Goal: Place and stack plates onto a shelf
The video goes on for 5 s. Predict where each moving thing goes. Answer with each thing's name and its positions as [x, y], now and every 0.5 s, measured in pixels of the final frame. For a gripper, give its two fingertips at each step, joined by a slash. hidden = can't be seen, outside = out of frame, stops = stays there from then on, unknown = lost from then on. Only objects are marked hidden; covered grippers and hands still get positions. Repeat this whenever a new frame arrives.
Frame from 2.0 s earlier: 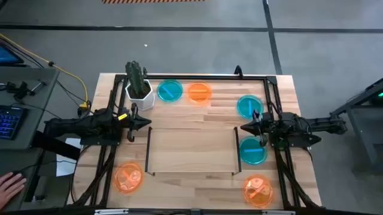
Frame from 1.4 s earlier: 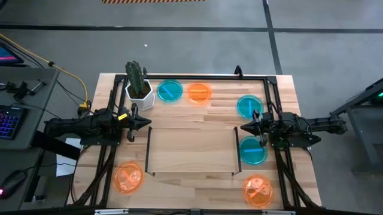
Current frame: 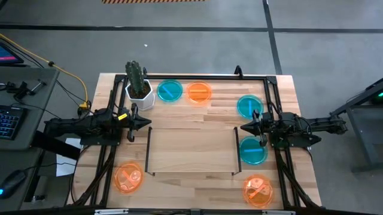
robot's right gripper: [240, 128]/[240, 128] [240, 128]/[240, 128] [240, 128]/[240, 128] [240, 128]/[240, 128] [240, 128]/[240, 128] [240, 128]/[240, 128] [241, 127]/[241, 127] [247, 109]/[247, 109] [251, 100]/[251, 100] [248, 96]/[248, 96] [259, 100]/[265, 100]

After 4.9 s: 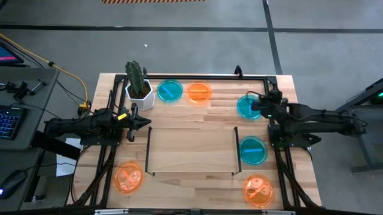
translucent teal plate: [250, 107] [250, 107] [250, 107] [248, 106] [247, 104] [245, 102] [246, 98] [244, 94] [231, 93] [218, 117] [214, 136]
robot's right gripper: [259, 96]/[263, 96] [261, 109]/[266, 111] [259, 111]/[264, 112] [257, 109]/[261, 110] [260, 107]/[260, 107] [257, 102]/[257, 102] [257, 98]/[257, 98] [258, 92]/[258, 92] [245, 86]/[245, 86] [223, 109]/[223, 109] [216, 129]/[216, 129]

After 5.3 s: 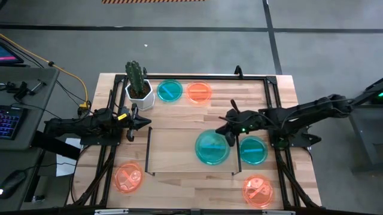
robot's left gripper: [151, 122]/[151, 122] [151, 122]/[151, 122] [151, 122]/[151, 122] [151, 122]/[151, 122] [151, 122]/[151, 122] [151, 120]/[151, 120] [144, 141]/[141, 145] [135, 163]/[133, 167] [136, 166]/[134, 171] [138, 161]/[135, 167] [137, 161]/[135, 167]
robot's right gripper: [215, 132]/[215, 132] [216, 132]/[216, 132] [212, 123]/[214, 116] [220, 114]/[224, 107] [234, 110]/[238, 104] [235, 110]/[238, 105] [233, 112]/[236, 107] [230, 115]/[233, 110] stops

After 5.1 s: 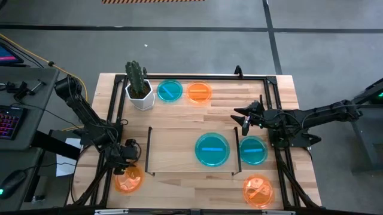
translucent orange plate: [128, 177] [127, 181] [126, 185] [129, 184] [149, 169] [168, 154] [175, 149] [175, 151] [174, 152] stops
robot's left gripper: [137, 161]/[135, 167] [135, 164]/[135, 165] [133, 168]/[133, 168] [125, 174]/[125, 174] [139, 150]/[139, 150] [165, 130]/[165, 130] [168, 136]/[168, 136] [169, 136]/[169, 136] [170, 135]/[170, 137] [167, 118]/[166, 123] [158, 110]/[158, 116]
robot's right gripper: [230, 116]/[233, 110] [230, 116]/[233, 110] [231, 116]/[234, 111] [231, 116]/[234, 111] [232, 117]/[235, 112] [232, 117]/[235, 112] [232, 118]/[235, 112] [232, 118]/[236, 112] [232, 118]/[235, 112] [232, 112]/[236, 107] [233, 104]/[238, 99]

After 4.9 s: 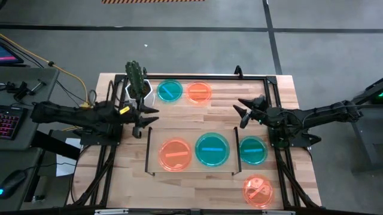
translucent orange plate: [198, 92] [198, 92] [198, 92] [198, 92] [198, 92] [198, 92] [199, 92] [200, 92] [199, 91] [201, 88] [196, 101]
robot's right gripper: [233, 105]/[238, 100] [236, 96]/[241, 93] [227, 84]/[231, 83] [212, 84]/[218, 84] [211, 91]/[216, 91] [209, 89]/[215, 90] [208, 90]/[213, 91] [212, 91]/[212, 91] [209, 87]/[209, 87] [213, 80]/[213, 80] [206, 86]/[206, 86]

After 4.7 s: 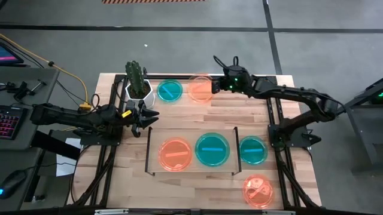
translucent orange plate: [202, 87] [193, 107] [184, 129] [178, 146] [177, 148] [176, 153] stops
robot's right gripper: [212, 80]/[212, 80] [202, 95]/[202, 95] [194, 118]/[194, 118] [182, 129]/[182, 129] [182, 132]/[182, 132] [182, 135]/[182, 135] [179, 137]/[180, 136] [178, 143]/[180, 137] [189, 130]/[189, 129] [190, 136]/[190, 136] [189, 139]/[189, 139]

